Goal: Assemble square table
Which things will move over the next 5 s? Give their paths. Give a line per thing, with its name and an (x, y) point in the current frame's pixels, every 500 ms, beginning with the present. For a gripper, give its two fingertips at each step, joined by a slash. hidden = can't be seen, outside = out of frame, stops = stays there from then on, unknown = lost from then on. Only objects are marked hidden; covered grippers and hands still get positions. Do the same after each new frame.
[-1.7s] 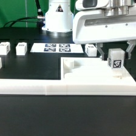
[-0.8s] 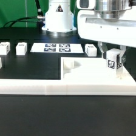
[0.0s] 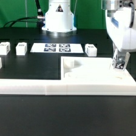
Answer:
white table leg: (119, 64) (118, 64) (116, 64) (115, 64) (113, 64) (114, 64) (113, 64) (115, 64) (115, 64) (116, 64) (116, 65)
gripper: (118, 58)/(120, 61) (111, 57)/(123, 64) (107, 57)/(130, 63) (100, 60)/(127, 62) (107, 61)/(120, 62) (109, 61)/(121, 62) (107, 61)/(118, 62) (109, 61)/(119, 63) (109, 60)/(117, 63) (109, 60)/(116, 63) (111, 60)/(115, 63)

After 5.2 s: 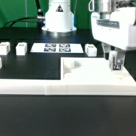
gripper: (110, 60)/(115, 63) (103, 60)/(126, 63) (104, 62)/(131, 63) (106, 62)/(125, 62) (109, 62)/(121, 63) (111, 61)/(117, 64) (116, 60)/(118, 64) (113, 58)/(120, 67) (107, 59)/(126, 67) (106, 60)/(132, 63) (104, 61)/(126, 62)

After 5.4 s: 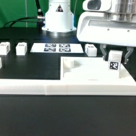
gripper: (109, 61)/(121, 62) (114, 60)/(123, 63) (117, 61)/(121, 65) (118, 62)/(119, 65) (121, 62)/(120, 66) (121, 62)/(120, 65) (122, 61)/(120, 67) (121, 55)/(122, 61) (116, 41)/(123, 45) (108, 37)/(129, 38) (102, 36)/(128, 36)

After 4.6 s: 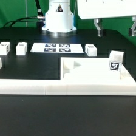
gripper: (106, 36)/(129, 37) (102, 37)/(128, 36) (100, 40)/(122, 41) (97, 41)/(118, 41) (86, 43)/(105, 43) (84, 43)/(102, 44) (83, 44)/(101, 45) (82, 45)/(100, 46) (82, 48)/(99, 50) (83, 48)/(99, 50) (87, 48)/(95, 49)

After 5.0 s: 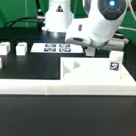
white table leg: (90, 50) (90, 50) (80, 32) (78, 27) (76, 25) (75, 27) (75, 28) (66, 33) (71, 43) (72, 52) (73, 56)
gripper: (87, 48)/(95, 49) (86, 48)/(94, 49) (76, 29)/(85, 30) (72, 21)/(82, 22) (69, 22)/(81, 22) (69, 19)/(82, 20) (69, 20)/(81, 20) (62, 25)/(74, 26) (66, 35)/(78, 36) (66, 43)/(78, 44) (67, 47)/(79, 48)

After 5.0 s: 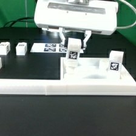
white table leg: (73, 56) (61, 40) (52, 37) (64, 51) (70, 57) (71, 62) (71, 63) (70, 63) stops
gripper: (67, 47)/(79, 48) (62, 40)/(74, 42) (43, 28)/(56, 28) (56, 42)/(69, 42) (64, 50)/(76, 50) (65, 56)/(77, 56) (64, 57)/(75, 57) (57, 57)/(82, 57) (56, 57)/(82, 57) (54, 53)/(80, 51) (61, 57)/(87, 54)

